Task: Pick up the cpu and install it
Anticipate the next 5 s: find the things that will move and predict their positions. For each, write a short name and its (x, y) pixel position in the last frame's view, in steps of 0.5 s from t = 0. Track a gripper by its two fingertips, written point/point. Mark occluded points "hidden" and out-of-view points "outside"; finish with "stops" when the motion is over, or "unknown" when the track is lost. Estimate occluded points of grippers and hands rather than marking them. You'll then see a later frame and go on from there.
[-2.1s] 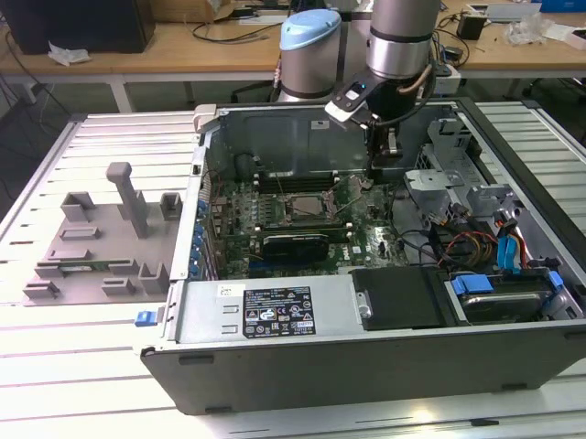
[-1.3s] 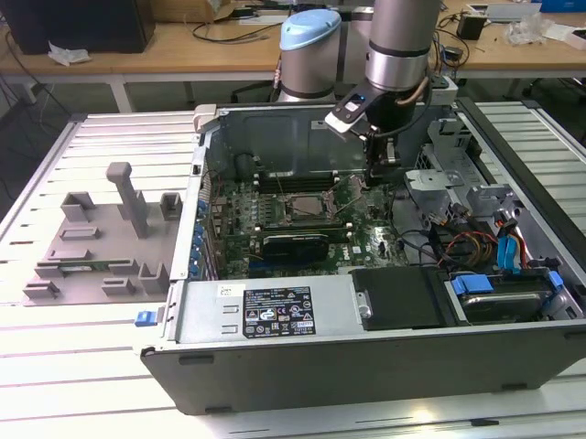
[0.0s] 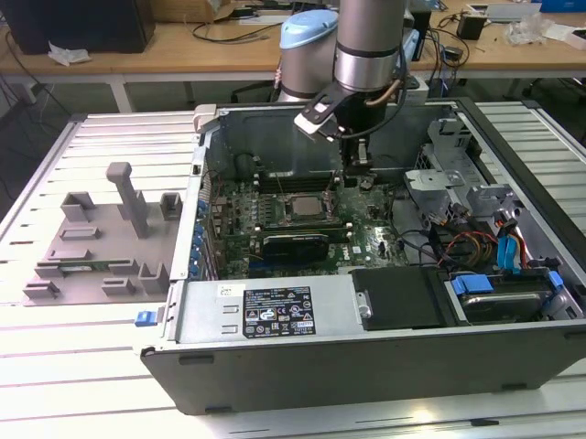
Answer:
metal CPU socket load plate: (331, 190) (323, 190) (312, 191) (308, 200) (306, 206) stops
thin metal socket locking lever: (336, 198) (327, 198) (318, 201) (313, 209) (309, 213) stops
gripper: (347, 188)/(347, 187) (338, 188)/(338, 188) (337, 188)/(337, 188) (337, 188)/(337, 188) (337, 188)/(337, 188) (334, 189)/(333, 188) (332, 190)/(332, 190) (328, 193)/(328, 193) (319, 194)/(319, 194) stops

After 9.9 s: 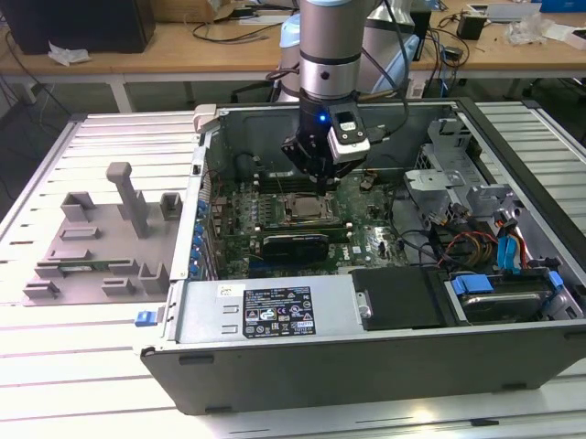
gripper: (322, 195)/(322, 195) (321, 195)/(321, 195) (314, 196)/(314, 196) (312, 197)/(312, 197) (312, 197)/(312, 197) (312, 197)/(312, 197) (309, 198)/(309, 198) (308, 200)/(308, 200) (304, 201)/(303, 201) (300, 204)/(299, 204) (298, 205)/(298, 205)

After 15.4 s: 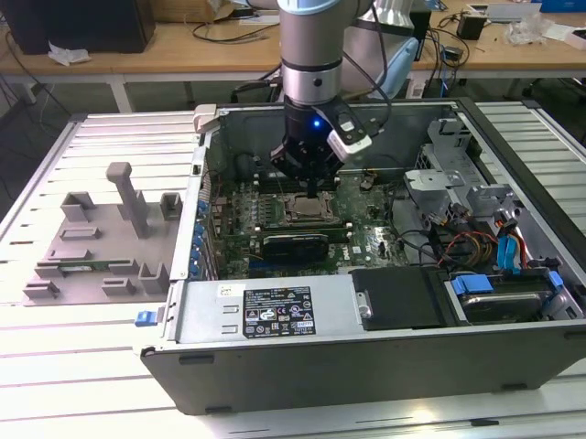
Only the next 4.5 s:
gripper: (312, 198)/(311, 198) (312, 197)/(312, 197) (312, 192)/(312, 192) (312, 192)/(312, 192) (312, 191)/(312, 191) (312, 190)/(312, 190) (310, 191)/(310, 191) (308, 191)/(307, 191) (302, 191)/(302, 191) (290, 186)/(290, 186)

